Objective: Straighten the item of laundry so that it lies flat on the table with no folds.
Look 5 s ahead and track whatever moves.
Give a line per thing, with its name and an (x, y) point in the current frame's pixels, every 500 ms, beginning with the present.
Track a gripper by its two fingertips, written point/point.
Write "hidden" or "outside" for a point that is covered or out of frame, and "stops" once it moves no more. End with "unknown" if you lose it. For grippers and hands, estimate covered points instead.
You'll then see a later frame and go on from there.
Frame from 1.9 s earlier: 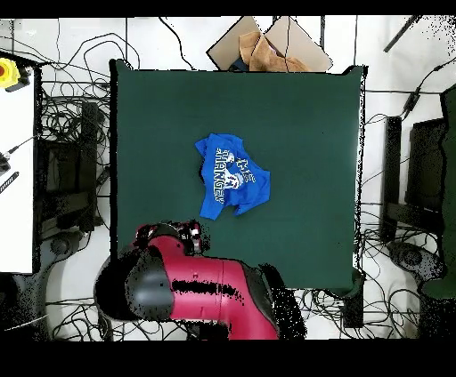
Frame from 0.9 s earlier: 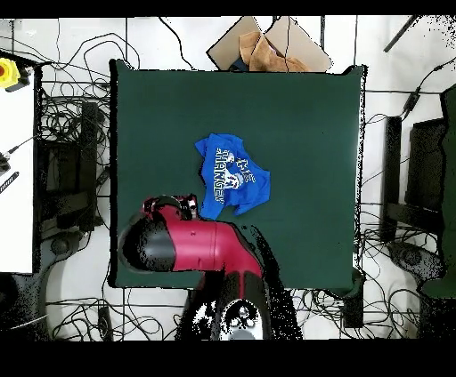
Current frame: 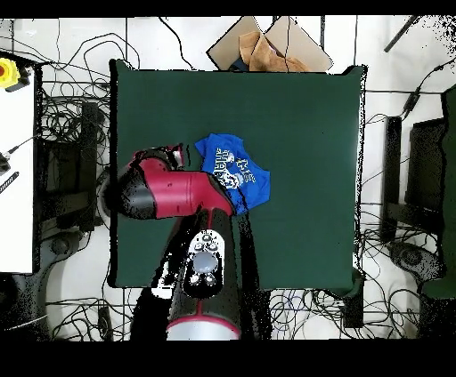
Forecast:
blue printed T-shirt: (230, 176) (230, 176) (230, 176) (230, 176) (230, 176) (230, 176) (232, 176) (226, 180) (216, 191) (204, 207) (194, 221)
gripper: (164, 147)/(178, 145) (182, 144)/(196, 142) (191, 156)/(204, 153) (202, 175)/(214, 172) (209, 191)/(220, 188) (218, 203)/(230, 201) (219, 203)/(230, 202) (215, 203)/(215, 203) (195, 225)/(195, 225) (174, 242)/(174, 242) (157, 260)/(157, 260)

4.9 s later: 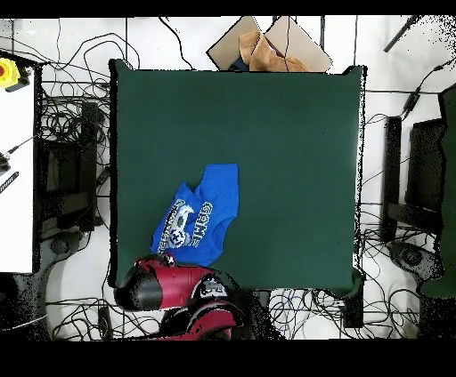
blue printed T-shirt: (195, 220) (185, 234) stops
gripper: (159, 258)/(159, 258) (140, 271)/(141, 271) (129, 271)/(142, 271) (144, 271)/(158, 271) (163, 237)/(176, 238) (177, 229)/(189, 230) (190, 240)/(202, 241) (200, 251)/(212, 251) (200, 251)/(211, 250) (201, 251)/(211, 249) (207, 249)/(217, 247)

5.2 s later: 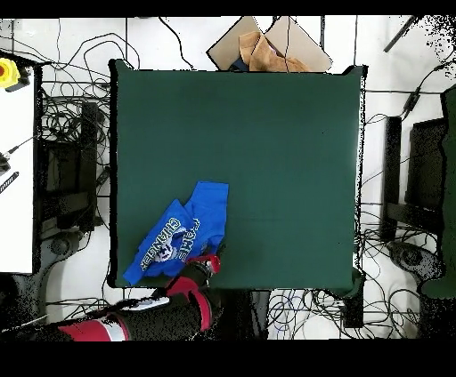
blue printed T-shirt: (185, 237) (195, 234) (210, 230) (222, 228) (233, 226) (249, 224) (257, 223) stops
gripper: (212, 247)/(222, 245) (231, 240)/(240, 238) (250, 234)/(260, 232) (261, 229)/(270, 224) (269, 223)/(277, 217) (289, 219)/(296, 211) (306, 220)/(313, 211) (304, 229)/(313, 222) (270, 241)/(281, 237) (235, 235)/(245, 230) (210, 236)/(220, 231)

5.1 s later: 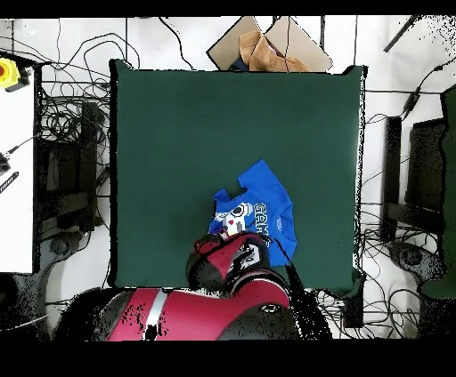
gripper: (210, 236)/(220, 231) (210, 236)/(220, 231) (211, 236)/(222, 231) (216, 238)/(227, 234) (218, 247)/(231, 245) (209, 232)/(217, 229) (222, 231)/(222, 231) (236, 231)/(236, 231) (245, 233)/(245, 233) (242, 231)/(242, 231) (220, 233)/(220, 233)

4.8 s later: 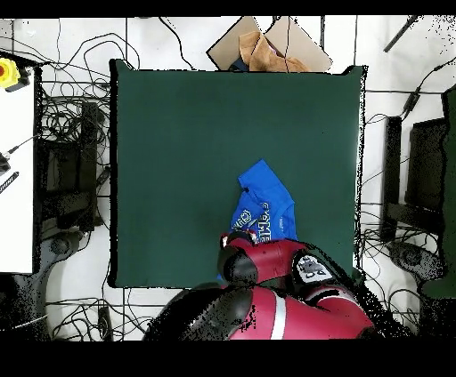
gripper: (236, 232)/(236, 232) (203, 234)/(203, 234) (170, 243)/(170, 243) (163, 242)/(163, 242) (185, 228)/(185, 228) (215, 208)/(215, 208) (231, 214)/(231, 214) (226, 223)/(226, 223) (229, 224)/(229, 224) (253, 235)/(253, 235) (258, 229)/(258, 229)

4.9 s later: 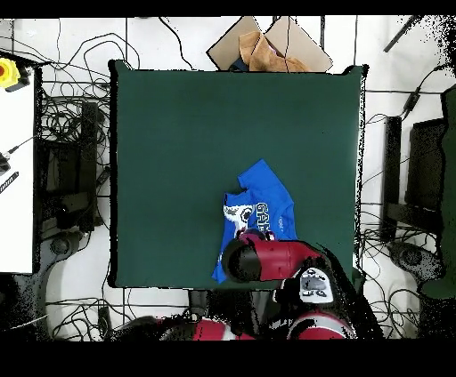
blue printed T-shirt: (257, 223) (257, 223) (256, 222) (256, 222) (256, 222) (256, 222) (256, 222) (258, 222) (263, 222) (273, 220) (287, 216)
gripper: (259, 233)/(259, 233) (250, 227)/(250, 227) (240, 227)/(240, 227) (241, 229)/(241, 229) (255, 222)/(255, 222) (261, 218)/(261, 218) (256, 225)/(256, 225) (258, 225)/(258, 225) (272, 225)/(272, 225) (283, 221)/(283, 221) (297, 217)/(297, 217)

